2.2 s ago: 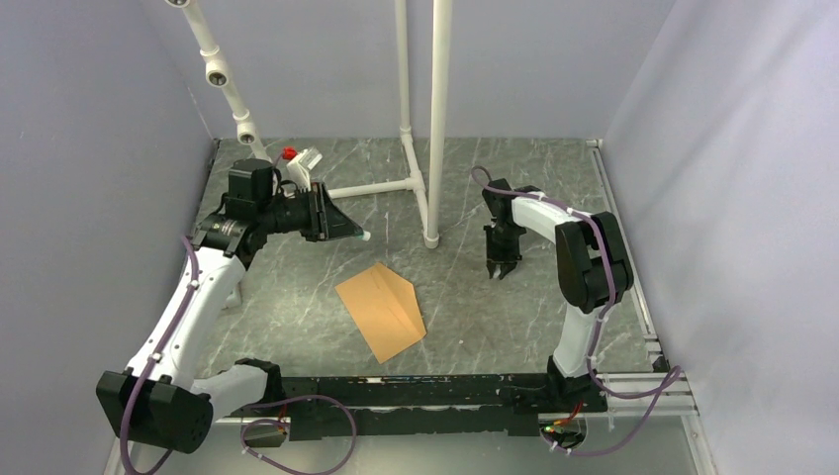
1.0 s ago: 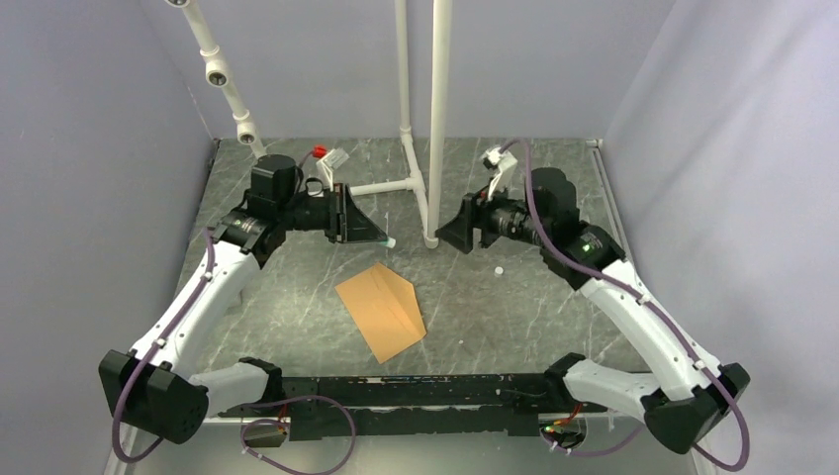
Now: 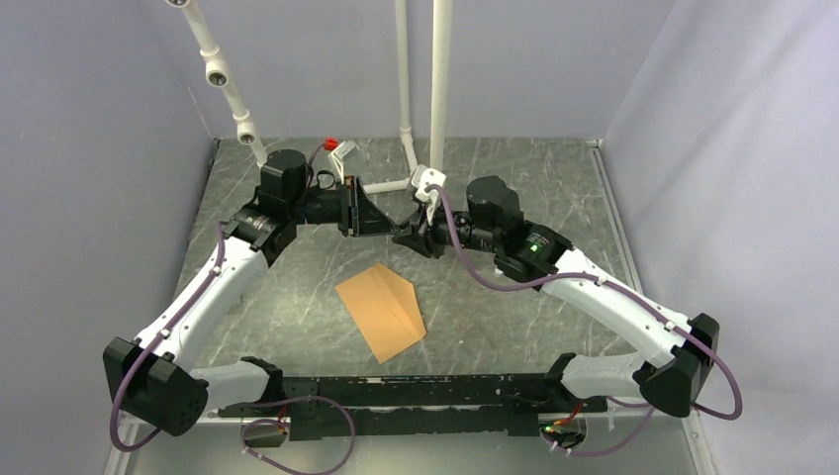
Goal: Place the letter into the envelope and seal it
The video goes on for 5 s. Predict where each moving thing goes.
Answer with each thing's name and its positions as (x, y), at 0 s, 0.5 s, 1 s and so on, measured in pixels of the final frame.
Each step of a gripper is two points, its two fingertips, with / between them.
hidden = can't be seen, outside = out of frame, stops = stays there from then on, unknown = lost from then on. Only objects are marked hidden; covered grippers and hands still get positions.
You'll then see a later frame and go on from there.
green and white glue stick: (392, 231) (379, 209) (376, 201) (375, 198) (373, 189) (377, 189) (385, 207) (389, 218) (387, 208) (390, 203) (386, 235)
robot's left gripper: (398, 228)/(400, 228) (386, 197)/(389, 198) (378, 184)/(382, 185) (380, 185)/(384, 185) (377, 184)/(381, 185) (382, 185)/(384, 186) (395, 207)/(396, 209) (400, 212)/(401, 215) (397, 205)/(398, 208) (395, 199)/(396, 203) (395, 235)/(394, 239)
robot's right gripper: (393, 236)/(397, 228) (376, 215)/(381, 210) (357, 210)/(367, 206) (360, 210)/(364, 209) (366, 200)/(370, 200) (367, 203)/(373, 201) (399, 196)/(409, 185) (393, 200)/(399, 191) (392, 193)/(395, 190) (381, 185)/(403, 179) (407, 236)/(409, 200)

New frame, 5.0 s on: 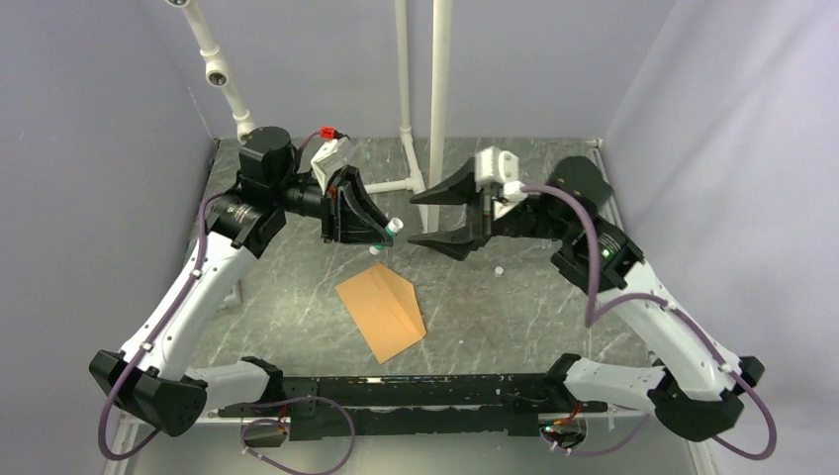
green and white glue stick: (385, 236) (382, 249) (380, 240) (375, 198) (383, 230) (382, 253) (379, 257) (378, 255) (375, 234) (377, 203) (382, 233)
robot's left gripper: (396, 235)/(394, 239) (391, 249)/(389, 253) (391, 249)/(388, 254) (382, 201)/(384, 205) (392, 230)/(392, 234) (391, 252)/(389, 256) (389, 257)/(387, 261) (388, 258)/(386, 262) (385, 229)/(386, 233) (386, 209)/(388, 213) (394, 242)/(393, 246)
robot's right gripper: (408, 236)/(410, 199) (390, 251)/(386, 233) (388, 241)/(387, 239) (379, 188)/(382, 187) (377, 227)/(392, 196) (387, 266)/(381, 239) (388, 268)/(380, 239) (384, 263)/(380, 243) (376, 218)/(378, 214) (376, 178)/(401, 174) (395, 233)/(393, 211)

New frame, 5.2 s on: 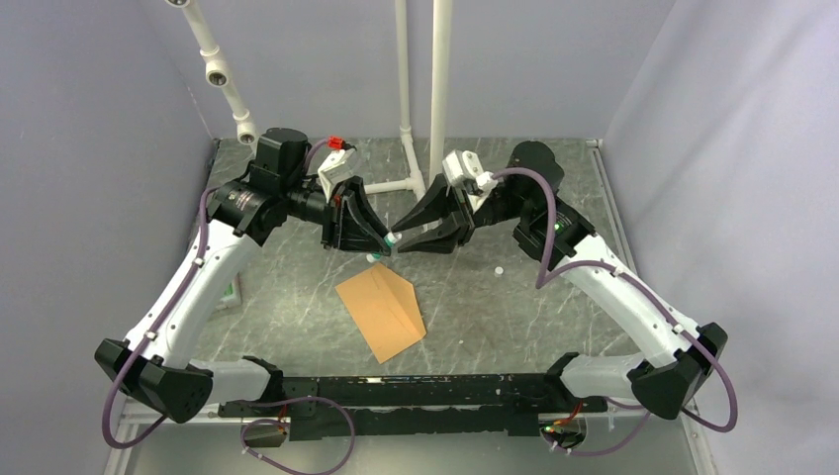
green and white glue stick: (384, 247) (384, 245) (377, 211) (375, 195) (379, 204) (378, 199) (374, 194) (373, 193) (383, 191) (397, 191) (396, 196)
robot's left gripper: (393, 245)/(392, 249) (393, 246)/(391, 250) (393, 231)/(393, 235) (376, 178)/(379, 182) (389, 205)/(391, 210) (382, 196)/(384, 200) (378, 189)/(380, 193) (378, 192)/(380, 197) (365, 178)/(384, 204) (387, 197)/(392, 216) (392, 200)/(393, 209)
robot's right gripper: (397, 247)/(392, 229) (396, 252)/(387, 224) (389, 222)/(388, 217) (375, 163)/(380, 163) (382, 200)/(404, 174) (370, 168)/(391, 163) (372, 186)/(388, 184) (368, 187)/(375, 186) (378, 187)/(385, 186) (410, 175)/(415, 173) (404, 180)/(408, 179)

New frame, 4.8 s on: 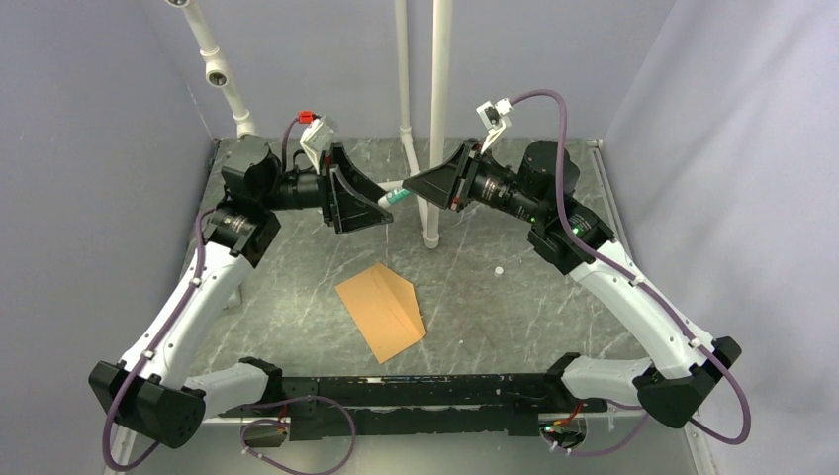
robot's left gripper: (390, 197)/(392, 214) (392, 201)/(393, 207) (392, 204)/(392, 208) (393, 204)/(393, 208) (391, 202)/(393, 215) (363, 200)/(377, 222) (349, 254)/(354, 254) (363, 283)/(363, 283) (363, 295)/(363, 295) stops
robot's right gripper: (405, 180)/(410, 179) (403, 181)/(407, 179) (396, 184)/(405, 181) (385, 195)/(394, 193) (387, 197)/(390, 196) (395, 184)/(401, 181) (371, 228)/(378, 224) (383, 301)/(389, 296) (375, 301)/(381, 296) (378, 309)/(383, 303) (377, 308)/(383, 303)

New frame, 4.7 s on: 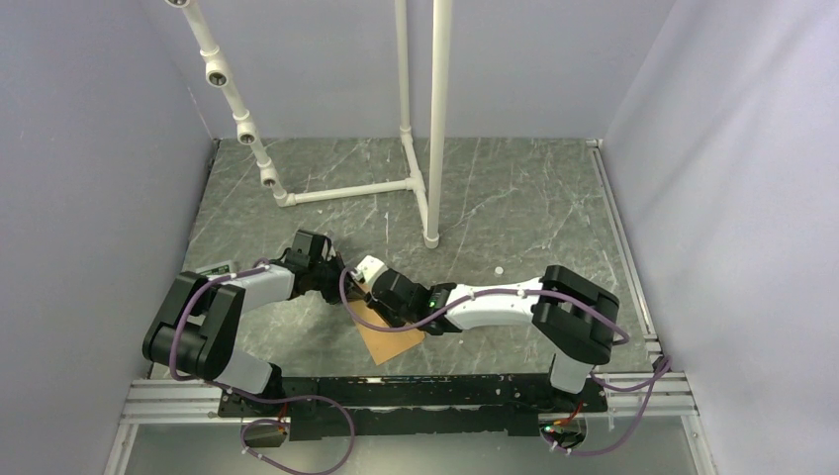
robot's right gripper: (382, 315)/(387, 309) (371, 299)/(376, 294) (382, 315)/(387, 309) (374, 298)/(380, 293) (382, 317)/(386, 311) (377, 306)/(382, 300) (377, 319)/(382, 312) (378, 312)/(383, 306) (375, 304)/(380, 298) (382, 307)/(388, 301) (385, 302)/(391, 296)

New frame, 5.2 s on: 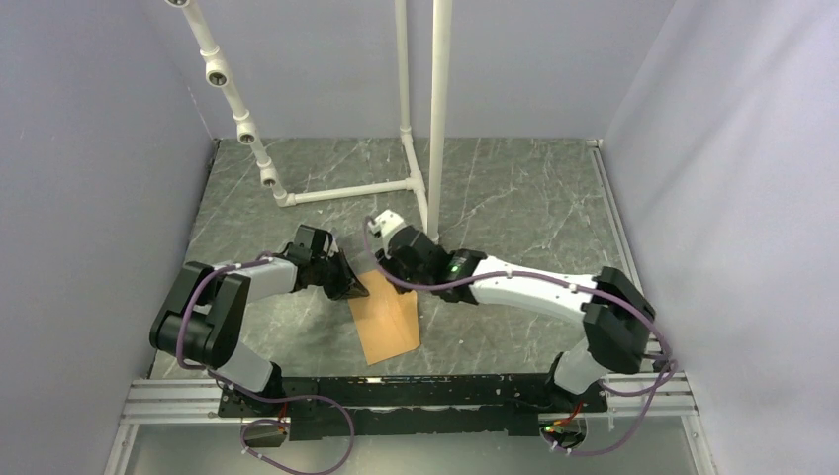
green and white glue stick: hidden hidden (454, 257) (440, 258) (437, 252) stops
robot's left gripper: (366, 292)/(366, 292) (358, 263)/(370, 257) (344, 267)/(361, 260) (346, 271)/(362, 265) (347, 271)/(363, 266) (360, 279)/(363, 278) (357, 302)/(357, 302) (356, 306)/(356, 306) (357, 305)/(357, 305) (362, 295)/(362, 295) (378, 278)/(378, 278)
robot's right gripper: (389, 276)/(395, 271) (440, 262)/(447, 261) (444, 254)/(449, 257) (434, 256)/(439, 261) (436, 260)/(445, 269) (442, 276)/(446, 277) (419, 298)/(421, 298) (400, 312)/(403, 312) (393, 309)/(395, 309) stops

